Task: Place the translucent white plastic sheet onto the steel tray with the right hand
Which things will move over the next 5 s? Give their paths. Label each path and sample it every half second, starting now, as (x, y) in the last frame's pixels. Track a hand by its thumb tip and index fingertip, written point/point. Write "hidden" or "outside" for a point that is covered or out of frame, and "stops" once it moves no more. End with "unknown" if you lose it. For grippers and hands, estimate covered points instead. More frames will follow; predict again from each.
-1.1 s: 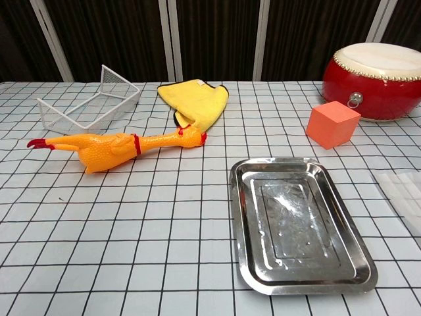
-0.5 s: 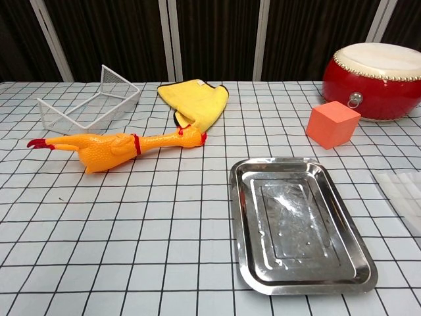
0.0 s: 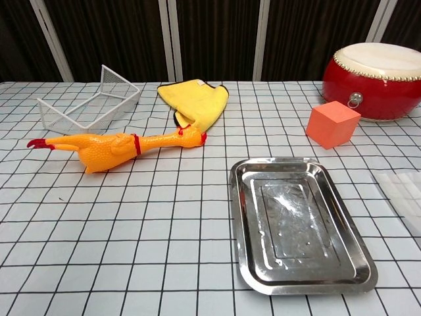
translucent white plastic sheet: (420, 217) (420, 217) (420, 217) (420, 217) (420, 217) (420, 214) (420, 210) (420, 202) (415, 184) (382, 174) (330, 222)
right robot hand: outside outside outside outside outside outside outside outside outside (413, 147)/(412, 148) (379, 197)/(372, 198)

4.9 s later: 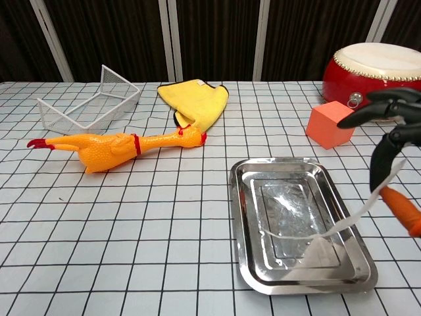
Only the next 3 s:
translucent white plastic sheet: (334, 223) (314, 221) (309, 211) (312, 219) (308, 219) (313, 221) (314, 222)
right robot hand: (382, 190)/(374, 192) (368, 227)/(362, 225) (359, 223)/(353, 221) (361, 238)/(354, 234) (358, 240)/(346, 229) (376, 245)/(355, 202) (412, 238)/(420, 181)

